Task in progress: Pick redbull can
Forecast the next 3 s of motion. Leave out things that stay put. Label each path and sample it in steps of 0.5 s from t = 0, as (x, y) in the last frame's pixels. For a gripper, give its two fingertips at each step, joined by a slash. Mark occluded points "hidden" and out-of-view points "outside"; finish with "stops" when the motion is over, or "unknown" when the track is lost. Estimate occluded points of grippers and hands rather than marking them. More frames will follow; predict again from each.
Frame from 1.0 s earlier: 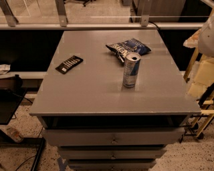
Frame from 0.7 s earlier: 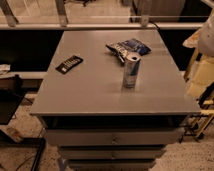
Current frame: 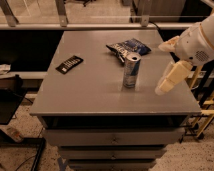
blue and silver Red Bull can: (131, 70) (131, 70) (131, 70) (131, 70) (130, 71) (131, 70) (132, 65)
robot gripper: (158, 92)/(159, 47) (143, 88)/(148, 45) (134, 83)/(142, 42) (130, 80)/(135, 47) (125, 76)/(129, 52) (122, 71)/(125, 54) (124, 65)/(126, 49)

